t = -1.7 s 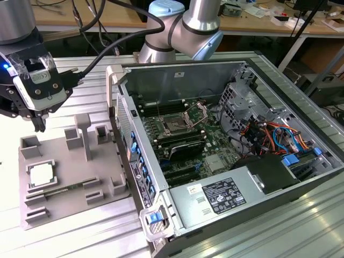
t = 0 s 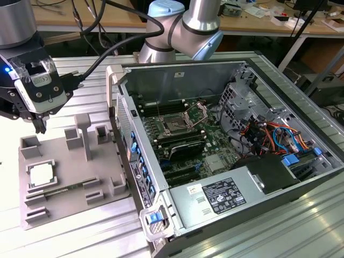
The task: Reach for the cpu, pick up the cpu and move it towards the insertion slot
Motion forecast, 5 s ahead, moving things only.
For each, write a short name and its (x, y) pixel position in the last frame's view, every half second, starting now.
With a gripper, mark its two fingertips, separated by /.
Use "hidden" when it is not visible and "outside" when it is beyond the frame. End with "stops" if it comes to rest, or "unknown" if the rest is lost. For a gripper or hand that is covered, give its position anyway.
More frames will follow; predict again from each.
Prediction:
gripper: (42, 127)/(41, 127) (42, 127)/(41, 128) (42, 128)/(41, 128) (42, 128)/(42, 128) (42, 128)/(42, 128) (42, 129)/(42, 129) (42, 129)/(42, 129) (43, 131)/(43, 131) (43, 131)/(43, 131) (43, 132)/(43, 132) (44, 134)/(44, 134)

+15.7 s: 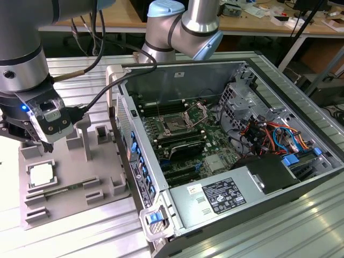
gripper: (48, 145)/(48, 145) (49, 147)/(49, 147) (49, 147)/(49, 147) (49, 148)/(49, 148) (50, 148)/(49, 148) (50, 148)/(50, 149) (50, 149)/(50, 149) stops

